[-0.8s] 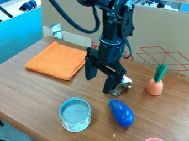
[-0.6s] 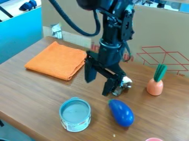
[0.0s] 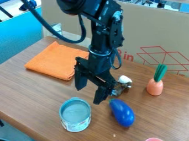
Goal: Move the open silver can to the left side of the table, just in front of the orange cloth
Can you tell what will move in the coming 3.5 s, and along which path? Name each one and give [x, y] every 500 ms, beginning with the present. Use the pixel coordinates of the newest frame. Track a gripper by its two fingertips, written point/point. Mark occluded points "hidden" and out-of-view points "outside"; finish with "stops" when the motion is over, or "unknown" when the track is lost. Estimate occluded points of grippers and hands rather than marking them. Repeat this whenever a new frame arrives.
open silver can: [75, 115] [75, 114] [73, 108] [71, 103] [56, 97] [37, 90] [26, 87] [25, 88]
black robot gripper: [80, 89]/[97, 103] [74, 100]/[91, 116] [70, 101]/[87, 117] [67, 103]/[83, 118] [50, 97]/[67, 111] [29, 91]/[48, 101] [21, 85]/[41, 94] [30, 81]/[51, 90]

